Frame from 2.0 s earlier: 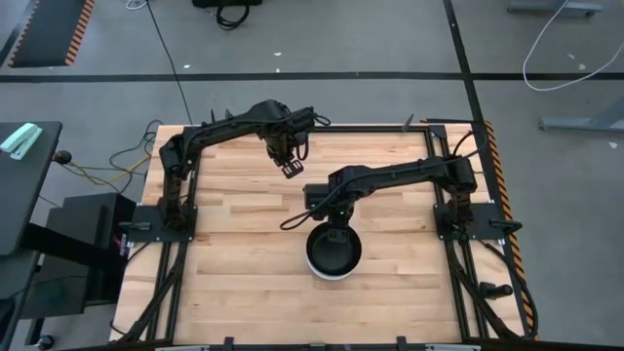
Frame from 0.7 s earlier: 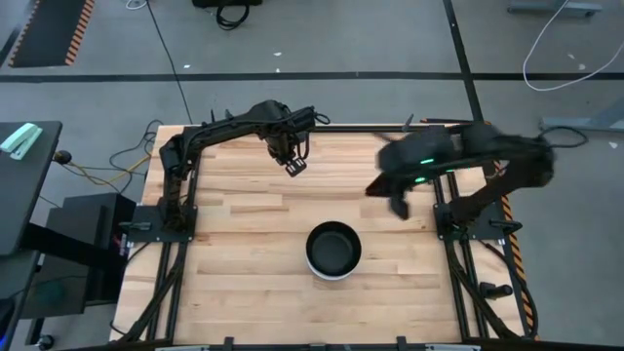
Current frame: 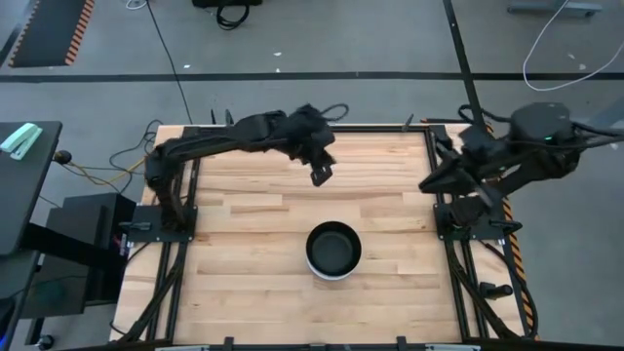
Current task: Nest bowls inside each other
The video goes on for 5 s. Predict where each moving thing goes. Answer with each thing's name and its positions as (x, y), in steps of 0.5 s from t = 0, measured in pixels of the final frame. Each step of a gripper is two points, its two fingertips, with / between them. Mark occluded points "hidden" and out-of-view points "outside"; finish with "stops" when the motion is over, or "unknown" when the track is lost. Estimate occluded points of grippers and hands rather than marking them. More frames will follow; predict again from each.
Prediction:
robot's left gripper: (330, 164)/(331, 165) (303, 160)/(303, 162) (269, 180)/(270, 182) (229, 185)/(228, 188) (197, 185)/(195, 187) (174, 181)/(173, 183) (166, 177)/(164, 180) (176, 185)/(174, 187) (196, 194)/(194, 195) (213, 203)/(211, 205) (219, 209)/(218, 210)
robot's right gripper: (420, 192)/(417, 188) (463, 234)/(457, 230) (502, 250)/(495, 246) (535, 213)/(528, 210) (616, 213)/(609, 211) (583, 196)/(577, 193) (571, 189)/(565, 187) (558, 197)/(552, 195) (546, 203)/(542, 201) (532, 212)/(528, 210) (529, 218)/(525, 216)

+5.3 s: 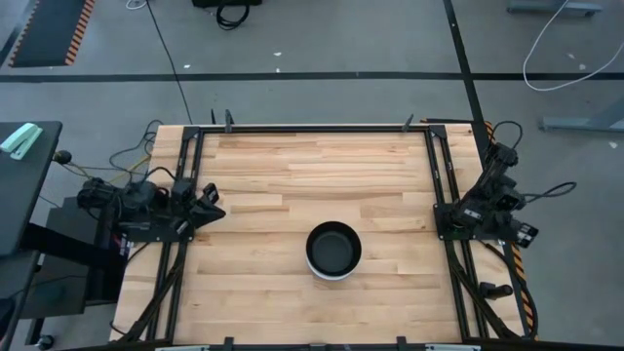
robot's left gripper: (225, 213)/(224, 215) (228, 215)/(227, 217) (228, 215)/(227, 216) (232, 217)/(232, 218) (237, 214)/(237, 216) (234, 216)/(233, 217) (227, 211)/(227, 213) (227, 215)/(226, 217) (236, 221)/(236, 222) (241, 223)/(240, 225) (241, 223)/(240, 225)
robot's right gripper: (516, 241)/(511, 239) (478, 258)/(474, 256) (428, 239)/(425, 236) (398, 208)/(397, 204) (389, 194)/(388, 191) (389, 183)/(389, 181) stops

